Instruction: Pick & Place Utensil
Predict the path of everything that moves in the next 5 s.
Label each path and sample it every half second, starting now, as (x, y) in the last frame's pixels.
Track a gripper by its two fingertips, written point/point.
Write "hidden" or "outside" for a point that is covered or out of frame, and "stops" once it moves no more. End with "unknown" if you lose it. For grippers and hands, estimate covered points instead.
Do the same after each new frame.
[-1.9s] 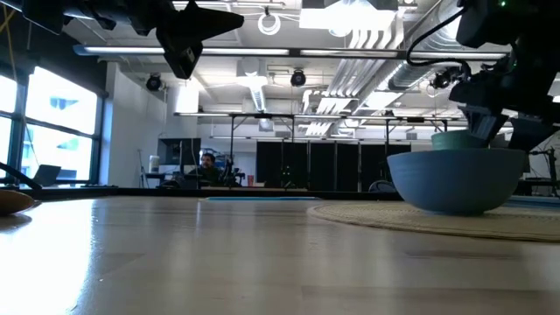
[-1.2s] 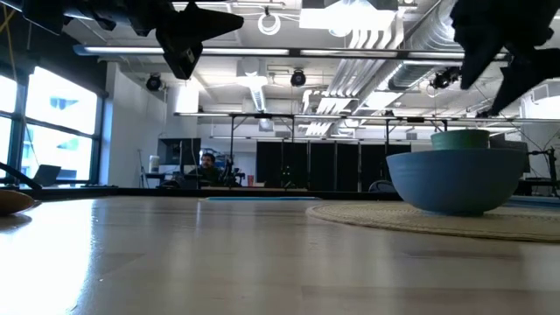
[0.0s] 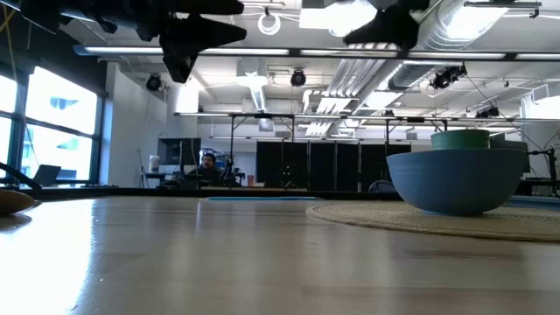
blue straw: (263, 199) (263, 199) (263, 199) (263, 199) (263, 199) (263, 198) (265, 188) (271, 144) (279, 92) (288, 49) (291, 44)
robot's left gripper: (245, 33)/(243, 11) (227, 95)/(232, 83) (225, 150)/(232, 145) (230, 182)/(234, 182) (225, 194)/(228, 194) (222, 201)/(222, 201) (226, 187)/(226, 187) (219, 151)/(219, 151) (240, 91)/(240, 91) (244, 65)/(244, 65) (248, 60)/(248, 60)
robot's right gripper: (337, 4)/(344, 43) (300, 80)/(313, 91) (295, 71)/(306, 79) (290, 86)/(300, 92) (283, 108)/(292, 111) (282, 107)/(291, 107) (307, 78)/(316, 81) (328, 82)/(337, 83) (328, 47)/(340, 79) (330, 3)/(346, 41) (324, 16)/(333, 50)

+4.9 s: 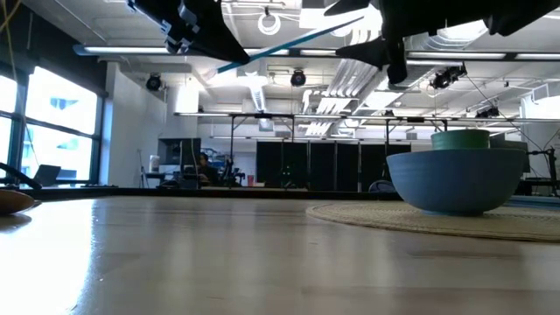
blue straw: (291, 44) (291, 44) (291, 44) (318, 55) (374, 55) (442, 53) (458, 77) (448, 117) (431, 123) stops
robot's left gripper: (248, 60)/(248, 60) (247, 61)/(247, 61) (247, 61)/(247, 61) (243, 64)/(250, 60) (240, 66)/(249, 61) (244, 67)/(251, 61) (243, 67)/(252, 59) (244, 66)/(253, 58) (208, 76)/(217, 69) (95, 137)/(111, 135) (50, 165)/(73, 167)
robot's right gripper: (324, 15)/(335, 50) (324, 18)/(329, 40) (326, 27)/(326, 28) (329, 24)/(329, 24) (385, 18)/(385, 18) (439, 4)/(439, 4) (447, 46)/(448, 46) (447, 66)/(451, 68) (437, 22)/(442, 29) stops

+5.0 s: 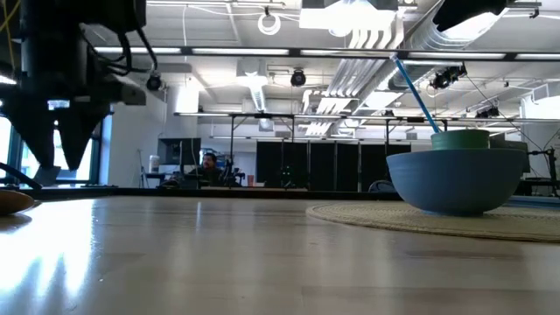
wooden spoon: (12, 203) (12, 203) (18, 203) (56, 203) (138, 204) (149, 204) stops
robot's left gripper: (50, 165)/(73, 167) (13, 188)/(42, 192) (10, 206)/(32, 209) (59, 206)/(64, 207) (167, 184)/(170, 183) (161, 183)/(164, 183) (162, 179)/(165, 179) (162, 180)/(165, 181) (161, 183)/(167, 183) (169, 191)/(185, 188) (158, 206)/(172, 206)

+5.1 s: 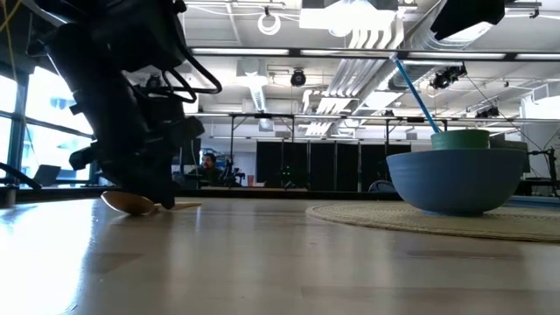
wooden spoon: (149, 204) (157, 204) (166, 182) (219, 94) (253, 57) (270, 50) (271, 48) (272, 46) (291, 52) (363, 64) (434, 77)
robot's left gripper: (159, 206)/(170, 206) (163, 207)/(166, 207) (176, 180)/(177, 180) (225, 91)/(225, 91) (258, 57)/(258, 57) (272, 52)/(272, 52) (275, 46)/(275, 46) (276, 45)/(276, 45) (276, 42)/(279, 41) (268, 40)/(274, 39) (271, 44)/(277, 42)
robot's right gripper: (433, 32)/(437, 39) (433, 32)/(436, 39) (436, 22)/(436, 30) (396, 14)/(391, 27) (336, 35)/(339, 48) (309, 40)/(314, 54) (299, 5)/(301, 23) (300, 7)/(301, 15) (302, 15)/(302, 17) (377, 20)/(377, 22) (454, 62)/(454, 64)

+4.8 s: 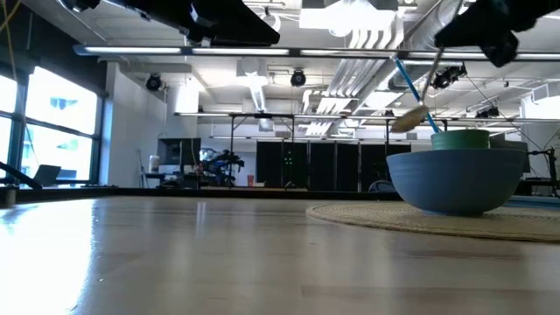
wooden spoon: (431, 67) (438, 92) (446, 116) (452, 136) (453, 140) (455, 144) (461, 153) (468, 160) (472, 161) (477, 162) (481, 163)
robot's right gripper: (436, 40)/(435, 42) (455, 77)/(456, 79) (455, 101)/(456, 104) (456, 105)/(457, 107) (452, 101)/(453, 104) (453, 103)/(454, 106) (460, 114)/(462, 118) (472, 131)/(474, 135) (473, 133)/(476, 137) (476, 136)/(479, 140) (479, 150)/(485, 155)

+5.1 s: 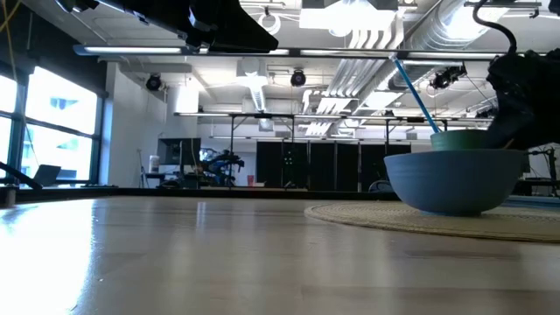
robot's left gripper: (270, 48)/(276, 46) (270, 48)/(276, 46) (270, 48)/(276, 46) (270, 48)/(276, 46) (270, 48)/(276, 46) (270, 48)/(276, 46) (268, 62)/(267, 55) (34, 91)/(23, 64) outside outside outside
robot's right gripper: (480, 151)/(488, 157) (484, 154)/(496, 163) (488, 140)/(503, 152) (490, 135)/(504, 148) (490, 144)/(502, 153) (487, 124)/(488, 134) (466, 30)/(448, 57) (454, 8)/(435, 34) outside outside outside

